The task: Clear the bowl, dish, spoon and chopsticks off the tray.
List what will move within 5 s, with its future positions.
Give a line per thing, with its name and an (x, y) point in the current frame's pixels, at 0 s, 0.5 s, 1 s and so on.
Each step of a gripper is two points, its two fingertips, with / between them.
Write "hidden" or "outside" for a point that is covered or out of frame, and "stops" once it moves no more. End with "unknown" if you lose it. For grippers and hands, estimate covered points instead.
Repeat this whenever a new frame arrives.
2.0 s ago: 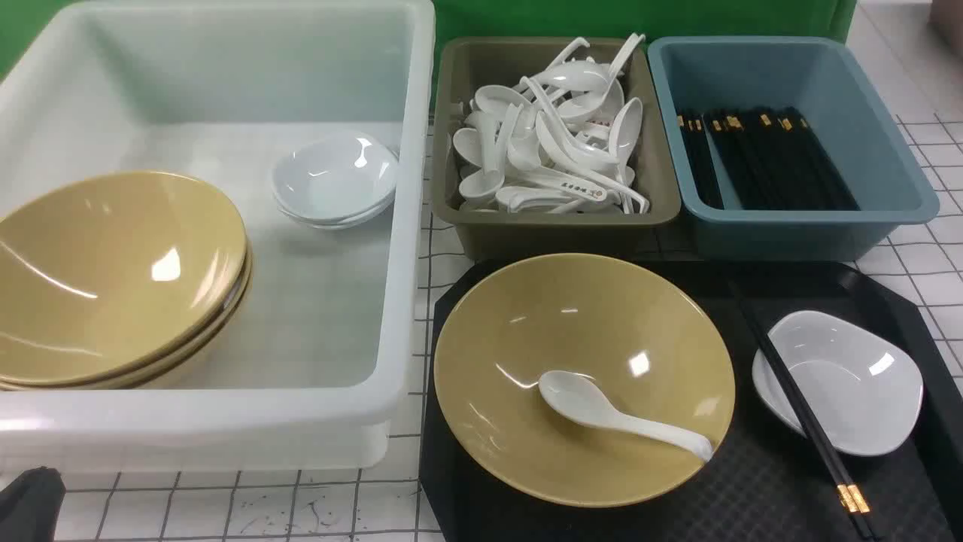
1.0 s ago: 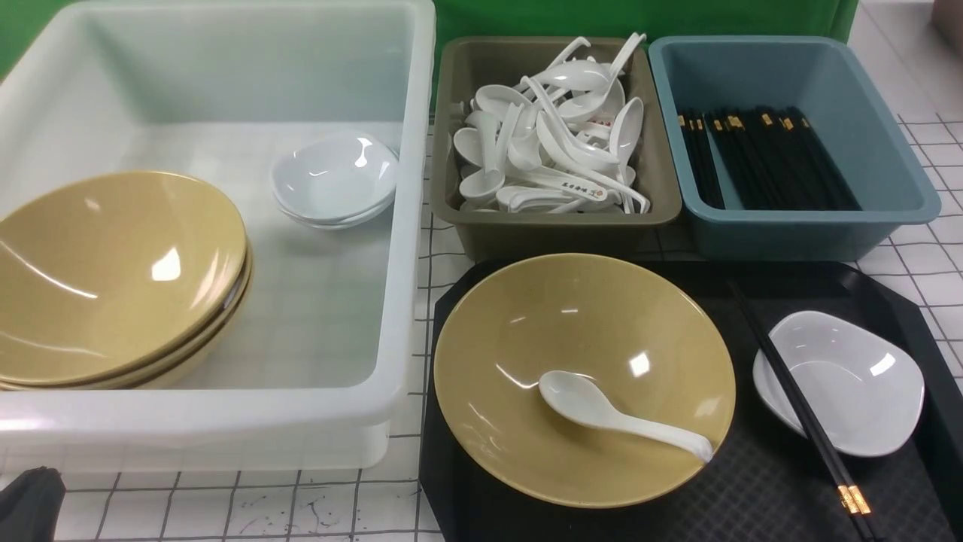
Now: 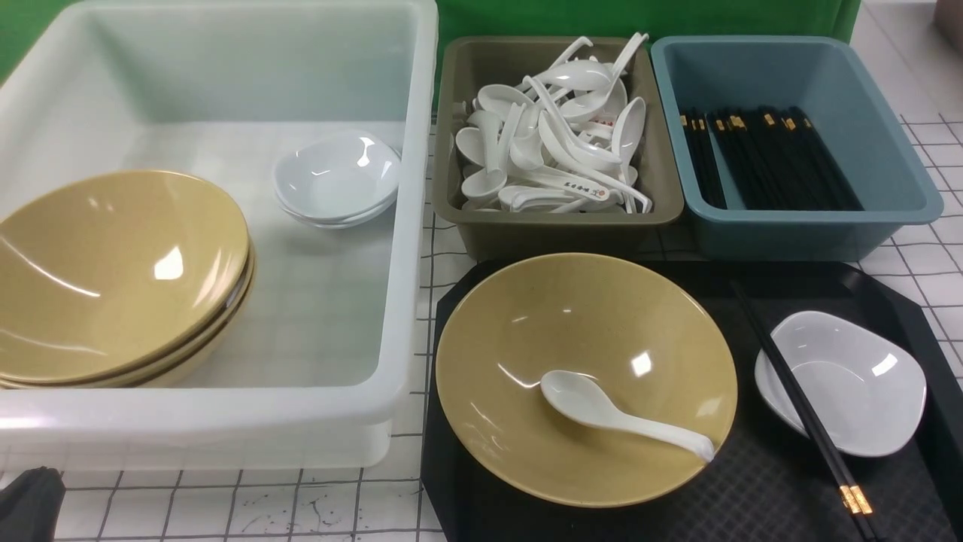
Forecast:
black chopsticks with gold bands: (805, 413) (805, 413) (805, 413) (805, 413) (805, 413) (803, 413) (797, 413) (826, 414) (859, 331) (832, 84) (781, 115)
robot's left gripper: (44, 488)/(44, 488) (59, 480)/(59, 480) (70, 431)/(70, 431) outside (159, 279)/(159, 279) (490, 330)/(490, 330) (527, 361)/(527, 361) (525, 351)/(525, 351) (562, 301)/(562, 301) (647, 18)/(647, 18) (611, 50)/(611, 50)
robot's right gripper: outside outside outside outside outside (811, 384)/(861, 363) (769, 391)/(817, 371) (787, 386)/(806, 378) (822, 306)/(839, 299) (808, 18)/(827, 15) (764, 114)/(788, 114)

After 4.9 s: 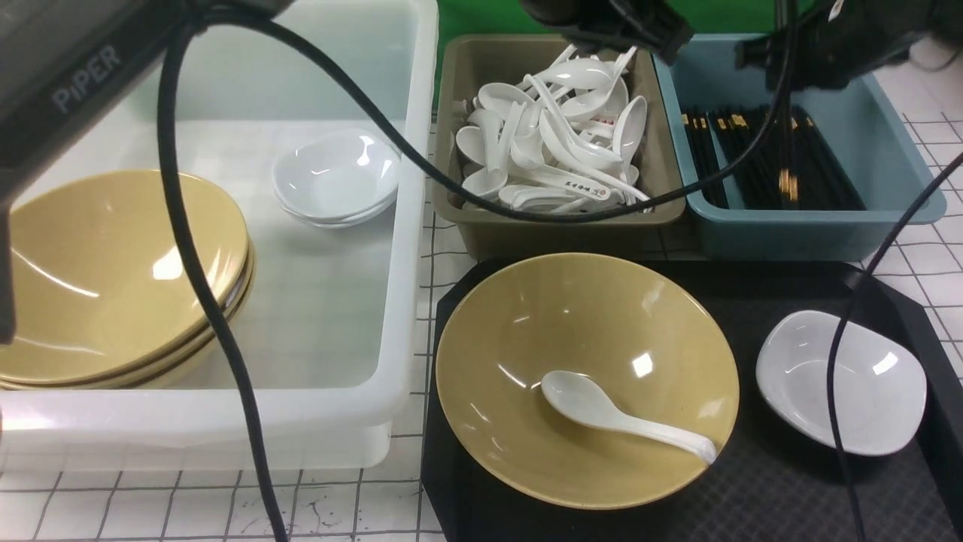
black chopsticks with gold bands: (787, 104) (755, 161) (755, 161) hidden hidden (755, 161) stops
white soup spoon: (618, 416) (618, 416) (618, 416) (618, 416) (607, 382) (584, 160) (575, 90) (575, 152) stops
large tan bowl: (585, 379) (585, 379) (585, 379) (585, 379) (585, 379) (585, 379) (585, 379) (585, 379) (590, 379) (613, 379) (605, 321)
robot's left gripper: (624, 33)/(624, 33) (557, 72)/(557, 72) (362, 271)/(362, 271) (364, 415)/(364, 415) (394, 385)/(394, 385) (351, 183)/(351, 183) (407, 172)/(407, 172) (499, 193)/(503, 195) (524, 233)/(572, 266) (509, 276)/(545, 307) (547, 273)/(550, 275)
robot's right gripper: (769, 83)/(787, 83) (743, 106)/(784, 96) (635, 250)/(669, 220) (637, 427)/(676, 382) (632, 454)/(652, 427) (571, 165)/(586, 153) (547, 89)/(590, 74) (645, 74)/(673, 54) (815, 221)/(819, 218) (852, 235)/(856, 232) (844, 182)/(848, 178)

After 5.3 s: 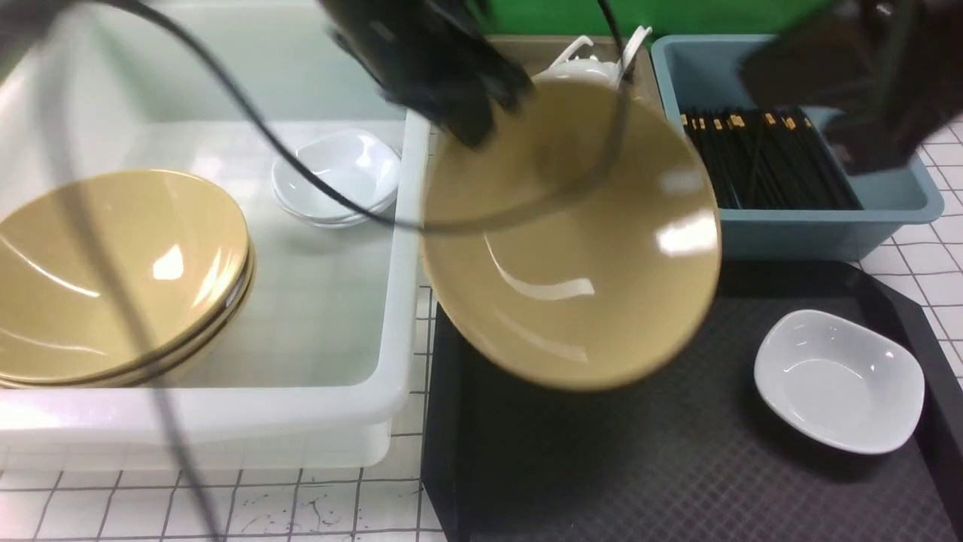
large tan bowl: (572, 233) (404, 245) (235, 257) (101, 267) stops
small white dish: (840, 382) (840, 382) (840, 382) (840, 382) (840, 382) (840, 382) (817, 370) (762, 340) (508, 110) (382, 106) (329, 151)
robot's left gripper: (471, 126)/(473, 127) outside outside outside (203, 159)/(268, 152) (650, 289)/(709, 313) (762, 363)/(814, 391) (750, 327)/(752, 328) (465, 20)/(467, 20) (230, 76)/(231, 76) (281, 143)/(289, 142)
robot's right gripper: (748, 80)/(753, 75) (597, 85)/(601, 79) (589, 89)/(593, 82) (596, 102)/(600, 95) (763, 149)/(768, 144) outside outside outside (744, 134)/(749, 128) (584, 167)/(589, 160) (573, 195)/(578, 188)

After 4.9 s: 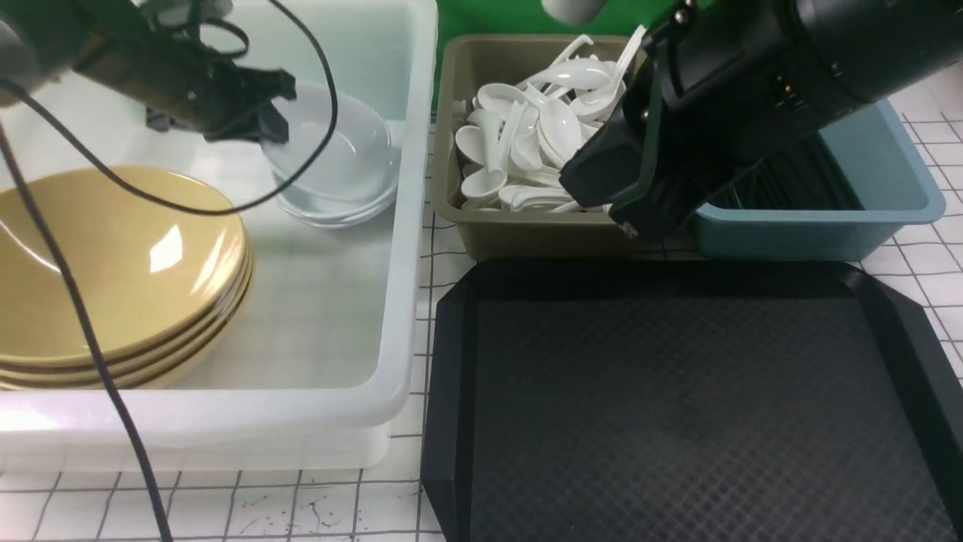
small white dish: (328, 148) (332, 159) (337, 171) stops
robot's left gripper: (281, 134)/(284, 133) (263, 126)/(307, 126) outside (125, 195)/(127, 195) outside outside outside outside outside outside outside
robot's right gripper: (574, 188)/(579, 181) (606, 213)/(611, 205) (737, 169)/(745, 159) (852, 226)/(862, 214) (949, 283)/(960, 270) (949, 281)/(961, 266) outside outside outside stops

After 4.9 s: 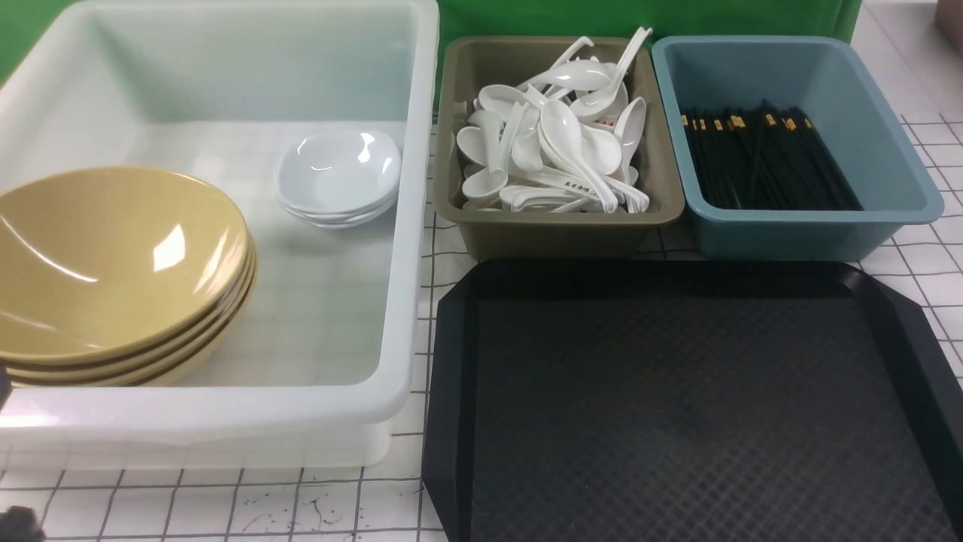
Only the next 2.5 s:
robot's left gripper: outside (38, 483)/(39, 483) stops

